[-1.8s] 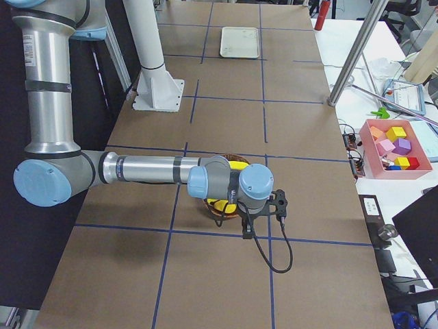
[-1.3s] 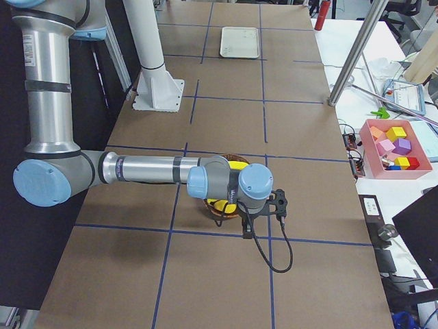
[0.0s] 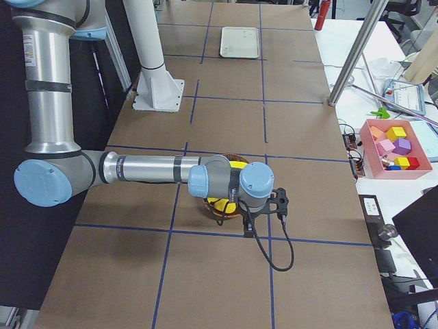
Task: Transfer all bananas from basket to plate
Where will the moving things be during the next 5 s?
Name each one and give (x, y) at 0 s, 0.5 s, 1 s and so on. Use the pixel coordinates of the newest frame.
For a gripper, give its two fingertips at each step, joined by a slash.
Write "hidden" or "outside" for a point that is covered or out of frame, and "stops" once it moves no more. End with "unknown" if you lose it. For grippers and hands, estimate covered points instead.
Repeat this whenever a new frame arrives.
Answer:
robot's right gripper: (247, 205)/(247, 230) (256, 192)/(258, 217) (262, 173)/(266, 196) (255, 151)/(259, 172) (237, 135)/(240, 154) (228, 142)/(232, 159) (225, 150)/(227, 163) (222, 156)/(224, 169) (220, 159)/(222, 171) (220, 160)/(222, 170) (222, 161)/(223, 167)

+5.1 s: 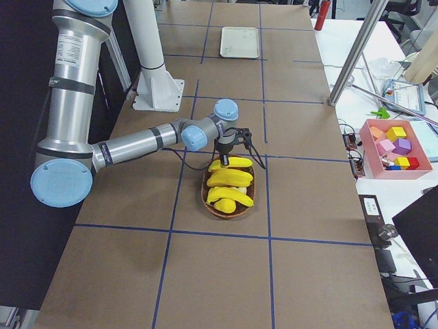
small yellow banana: (231, 162) (239, 133) (247, 104) (255, 75) (251, 67) (246, 61) (241, 56) (241, 55) (241, 55) (242, 54) (246, 47)
robot's left gripper: outside outside outside/(257, 4) (262, 20)/(266, 21) (258, 29)/(266, 26) (249, 38)/(257, 33) (247, 51)/(255, 46) (243, 59)/(250, 53) (244, 59)/(248, 57) (244, 59)/(247, 57) (252, 51)/(255, 50)
robot's right gripper: (222, 160)/(223, 166) (231, 134)/(233, 140) (242, 97)/(243, 102) (243, 73)/(244, 79) (240, 61)/(240, 67) (231, 56)/(231, 62) (227, 54)/(227, 60) (227, 53)/(227, 59) (227, 53)/(227, 59) (227, 48)/(227, 61) (229, 44)/(230, 62)

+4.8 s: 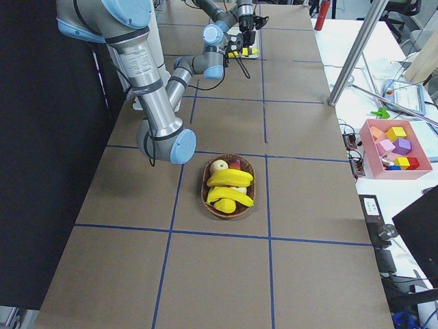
small yellow banana: (244, 53) (249, 39) (250, 31) (248, 28) (246, 26) (245, 28) (245, 31) stops
robot's left gripper: (247, 57)/(250, 55) (258, 41)/(260, 40) (257, 29)/(258, 30) (254, 26)/(254, 28) (252, 26)/(253, 29) (250, 25)/(252, 30) (251, 24)/(253, 30) (251, 23)/(254, 29) (251, 26)/(255, 31) stops
robot's right gripper: (227, 44)/(228, 62) (233, 47)/(234, 66) (242, 65)/(242, 83) (240, 81)/(243, 97) (241, 87)/(244, 102) (242, 88)/(245, 104) (241, 105)/(244, 121) (233, 131)/(236, 147) (225, 155)/(225, 172) (225, 166)/(223, 181) (223, 172)/(222, 185)

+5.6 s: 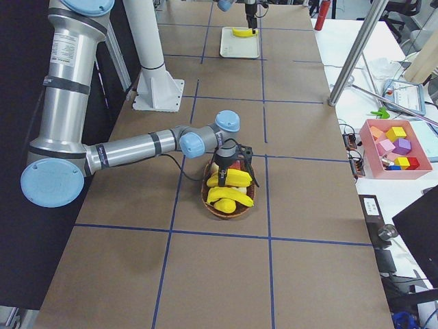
thick golden banana: (230, 179) (230, 178) (230, 176) (230, 175) (241, 148) (252, 118) (247, 96) (241, 75) (236, 61) stops
robot's left gripper: (250, 29)/(254, 34) (250, 29)/(254, 34) (250, 29)/(254, 34) (250, 29)/(254, 34) (250, 29)/(254, 34) (251, 29)/(255, 34) (255, 36)/(261, 38) (253, 43)/(260, 40) (244, 53)/(252, 47) (240, 64)/(248, 58) (242, 66)/(245, 64)
robot's right gripper: (223, 173)/(222, 186) (222, 172)/(221, 185) (221, 174)/(220, 184) (222, 173)/(221, 180) (225, 152)/(225, 160) (243, 116)/(244, 123) (239, 76)/(240, 83) (228, 65)/(230, 72) (225, 60)/(226, 67) stops

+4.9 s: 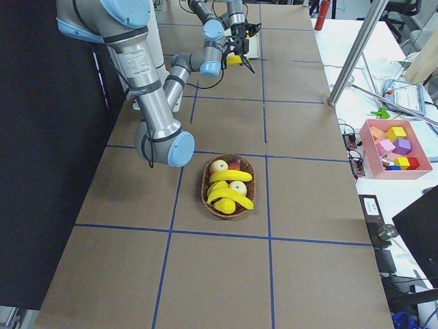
thick golden banana: (235, 60) (235, 59) (236, 56) (239, 47) (241, 38) stops
robot's left gripper: (242, 66)/(245, 64) (242, 66)/(245, 64) (249, 61)/(251, 60) (256, 46)/(258, 46) (248, 36)/(249, 38) (246, 34)/(248, 36) (246, 32)/(247, 35) (246, 29)/(248, 34) (246, 26)/(249, 31) stops
robot's right gripper: (224, 59)/(225, 66) (224, 55)/(225, 66) (225, 51)/(227, 68) (236, 62)/(236, 80) (245, 84)/(246, 101) (245, 100)/(247, 116) (246, 105)/(248, 121) (243, 124)/(247, 140) (232, 151)/(237, 167) (227, 169)/(232, 186) (228, 183)/(232, 199)

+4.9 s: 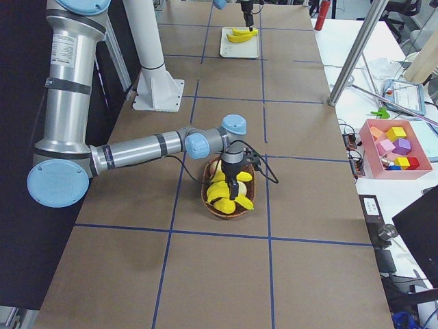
long curved yellow banana: (231, 196) (231, 196) (232, 196) (232, 197) (236, 193) (240, 190) (249, 158) (256, 115) (247, 83) (242, 64) (241, 60)
robot's left gripper: (248, 27)/(251, 31) (248, 27)/(251, 32) (248, 27)/(251, 32) (248, 27)/(251, 32) (249, 27)/(252, 32) (249, 27)/(252, 32) (249, 28)/(252, 32) (251, 29)/(256, 31) (251, 36)/(259, 34) (244, 45)/(252, 41) (239, 57)/(246, 52)
robot's right gripper: (228, 183)/(232, 199) (226, 183)/(230, 199) (223, 185)/(228, 201) (222, 187)/(227, 201) (222, 191)/(225, 198) (226, 190)/(227, 197) (237, 161)/(239, 168) (248, 106)/(249, 114) (238, 75)/(239, 82) (228, 61)/(229, 68) (227, 57)/(228, 64)

